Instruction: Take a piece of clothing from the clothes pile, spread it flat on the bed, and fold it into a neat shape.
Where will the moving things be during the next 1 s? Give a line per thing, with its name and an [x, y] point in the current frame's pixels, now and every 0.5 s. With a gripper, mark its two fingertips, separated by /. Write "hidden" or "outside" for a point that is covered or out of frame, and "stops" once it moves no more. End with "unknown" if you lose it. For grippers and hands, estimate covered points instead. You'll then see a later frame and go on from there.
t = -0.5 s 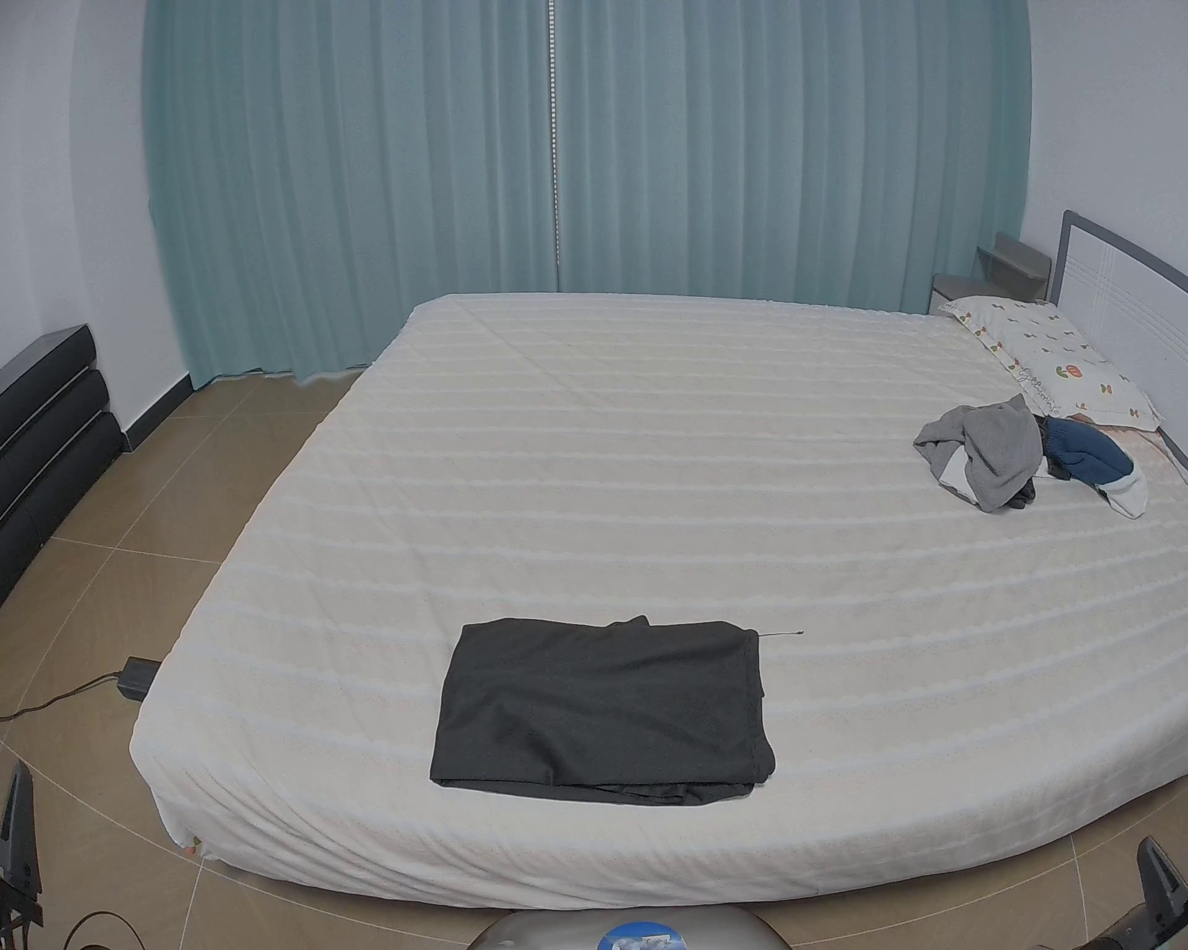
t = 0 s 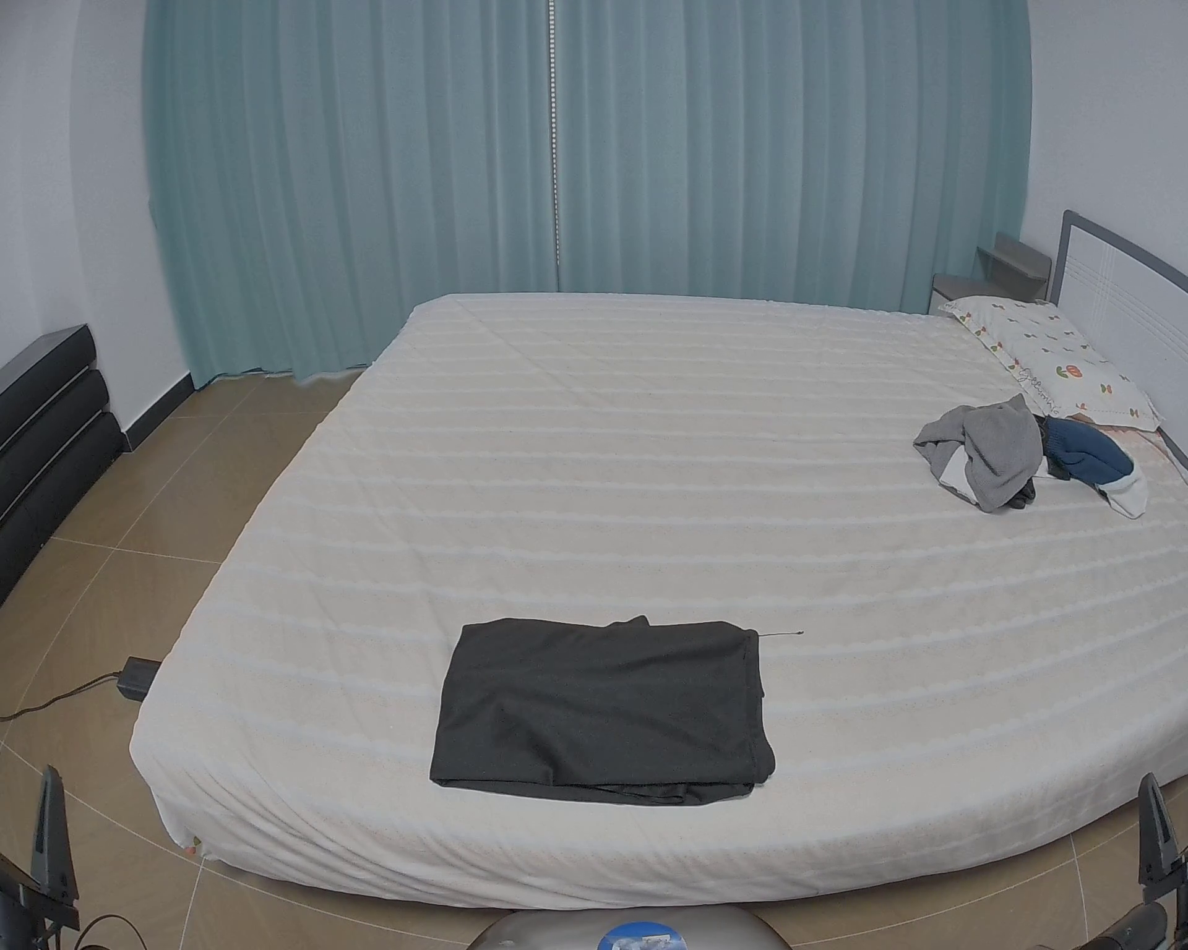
robot's left gripper: outside/[59, 773] [60, 791]/[147, 843] [61, 792]/[146, 842]
robot's right gripper: [1155, 765]/outside [1132, 782]/outside [1113, 802]/[1177, 757]

